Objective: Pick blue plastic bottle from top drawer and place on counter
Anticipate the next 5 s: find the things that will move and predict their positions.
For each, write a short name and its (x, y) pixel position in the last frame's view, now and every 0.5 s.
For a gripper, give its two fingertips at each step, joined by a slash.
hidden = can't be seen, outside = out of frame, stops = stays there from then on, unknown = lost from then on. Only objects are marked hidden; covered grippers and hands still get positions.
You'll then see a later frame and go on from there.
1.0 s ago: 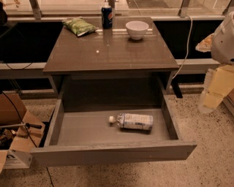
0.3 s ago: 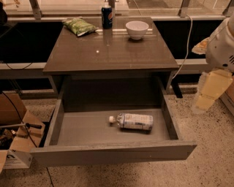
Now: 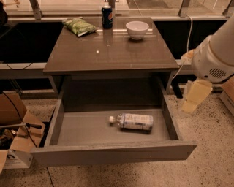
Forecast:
clear plastic bottle with blue label: (133, 122) (133, 122) (133, 122) (133, 122) (132, 121) (129, 121) (125, 122) (132, 121) (135, 114) (138, 103) (141, 91)
robot gripper with yellow fingers: (185, 113)/(182, 58) (173, 115)/(172, 68) (163, 121)/(166, 82) (150, 126)/(156, 92) (141, 131)/(148, 101) (134, 134)/(142, 110) (133, 133)/(139, 117) (139, 127)/(143, 115) (144, 121)/(148, 108) (148, 110)/(151, 96) (152, 99)/(155, 85)

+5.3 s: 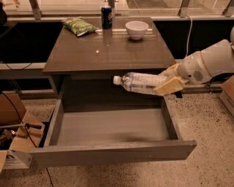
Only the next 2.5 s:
clear plastic bottle with blue label: (143, 84) (139, 69) (134, 55) (134, 53) (134, 50) (134, 49)
robot gripper with yellow fingers: (155, 91)/(158, 77) (147, 78)/(152, 67) (139, 64)/(146, 57) (138, 60)/(145, 53) (137, 57)/(143, 50) (136, 54)/(142, 48)

